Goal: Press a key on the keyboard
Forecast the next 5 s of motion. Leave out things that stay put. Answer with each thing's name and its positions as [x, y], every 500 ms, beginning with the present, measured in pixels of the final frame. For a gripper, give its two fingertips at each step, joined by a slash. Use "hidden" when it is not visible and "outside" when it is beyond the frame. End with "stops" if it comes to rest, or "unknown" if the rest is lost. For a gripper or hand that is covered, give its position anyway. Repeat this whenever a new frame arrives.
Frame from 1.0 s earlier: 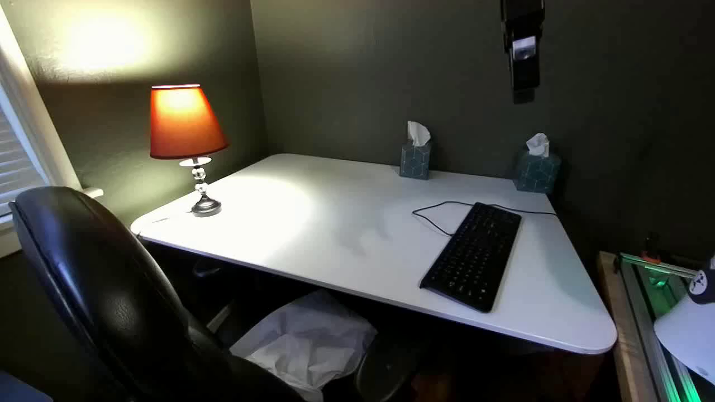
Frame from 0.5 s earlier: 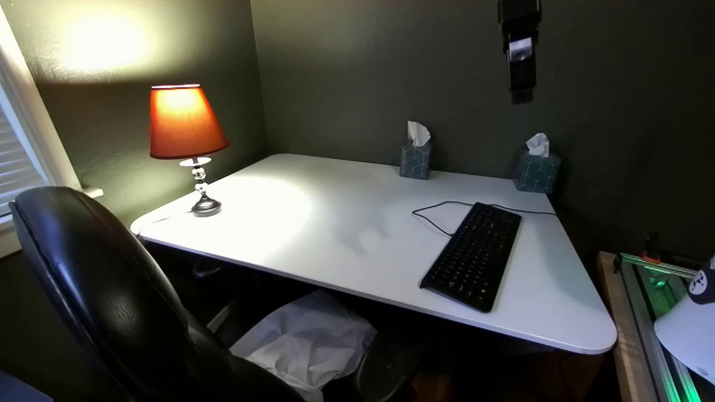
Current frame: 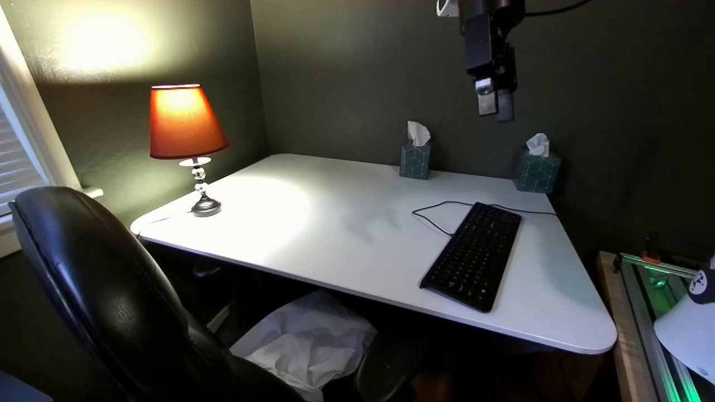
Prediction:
gripper: [505, 122]/[491, 117] [493, 135]/[484, 144] [493, 136]/[485, 146] [496, 149]/[494, 165] [500, 177]/[497, 194] [498, 183]/[494, 199] [499, 197]/[497, 212] [498, 217]/[497, 222] [495, 229]/[495, 229] [486, 237]/[486, 238] [483, 240]/[483, 241]

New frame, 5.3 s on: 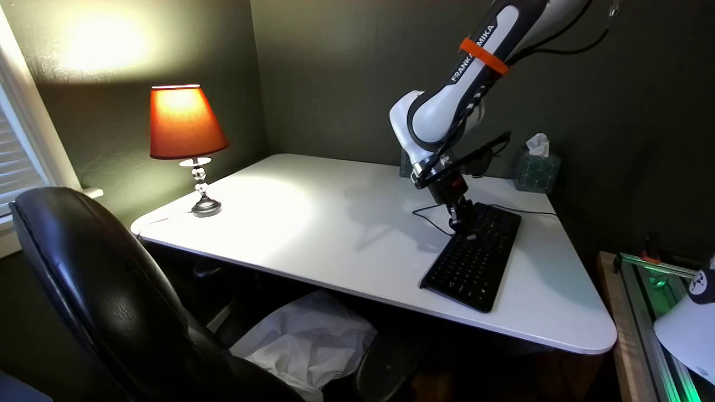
gripper: [479, 245]/[479, 246] [472, 250]/[472, 250] [469, 254]/[469, 254] [469, 255]/[469, 256] [468, 257]/[468, 258] [468, 257]/[468, 258] [468, 257]/[468, 257] [468, 257]/[468, 257] [467, 252]/[466, 253] [468, 241]/[465, 251] [467, 226]/[462, 241]

